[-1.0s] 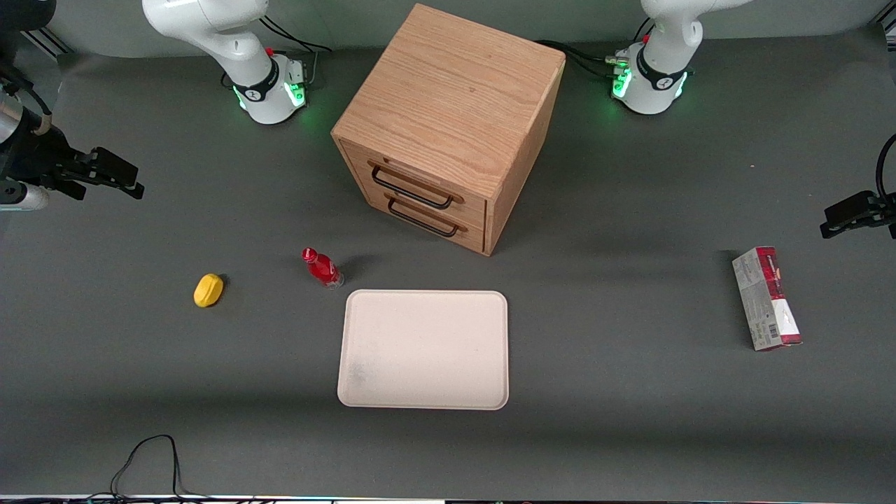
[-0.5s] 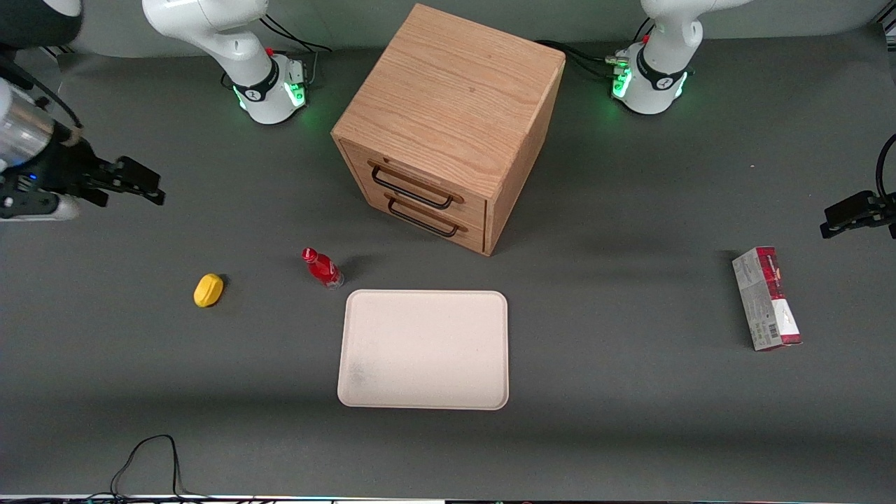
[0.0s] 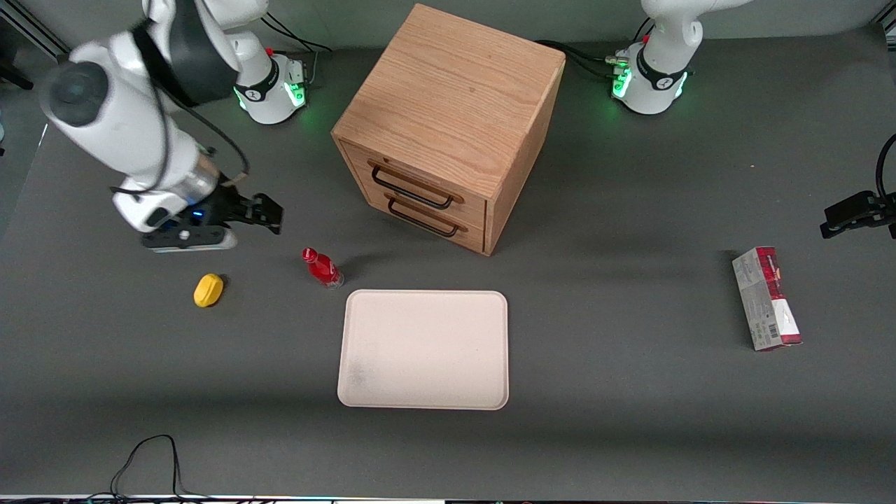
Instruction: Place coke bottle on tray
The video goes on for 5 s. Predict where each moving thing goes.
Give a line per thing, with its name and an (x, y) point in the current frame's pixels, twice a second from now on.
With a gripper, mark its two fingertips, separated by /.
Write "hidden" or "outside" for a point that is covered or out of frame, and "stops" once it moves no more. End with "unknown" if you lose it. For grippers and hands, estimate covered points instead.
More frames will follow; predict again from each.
red coke bottle: (322, 267) (322, 267) (322, 267) (322, 267) (321, 268) (318, 272) (270, 277) (266, 321) (304, 368) (337, 381) (346, 377)
gripper: (227, 232)/(274, 230) (277, 250)/(318, 248) (289, 262)/(327, 260) (296, 265)/(330, 263) (308, 261)/(324, 260) (302, 263)/(319, 262) (251, 265)/(271, 265) (230, 309)/(253, 310) (279, 365)/(300, 364) (323, 376)/(343, 375) (331, 371)/(350, 369)

